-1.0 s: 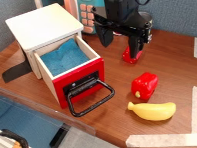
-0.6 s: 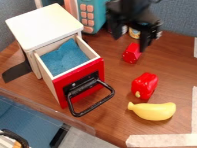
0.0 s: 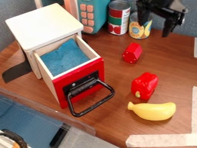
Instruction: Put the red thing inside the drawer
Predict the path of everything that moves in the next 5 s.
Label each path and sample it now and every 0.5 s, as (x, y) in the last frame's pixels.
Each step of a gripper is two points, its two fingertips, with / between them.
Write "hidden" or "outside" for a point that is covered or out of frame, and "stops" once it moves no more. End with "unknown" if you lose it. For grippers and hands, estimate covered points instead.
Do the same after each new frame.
red hexagonal block: (132, 53) (132, 53) (132, 53) (132, 53) (132, 53) (130, 55) (134, 31) (115, 22) (81, 30) (56, 42) (56, 54)
black robot gripper: (141, 26)/(164, 37) (123, 33)/(145, 43) (114, 47)/(135, 55) (120, 48)/(141, 54) (121, 52)/(142, 58) (118, 59)/(138, 64) (121, 37)/(144, 41) (101, 28)/(127, 32) (69, 36)/(95, 41) (45, 49)/(69, 53) (43, 57)/(67, 63)

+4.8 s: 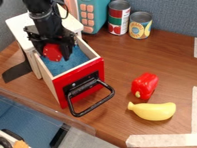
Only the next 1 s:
red hexagonal block: (54, 49) (59, 61) (62, 68)
black robot gripper: (42, 55)/(66, 60) (44, 60)/(68, 67) (48, 58)/(71, 65)

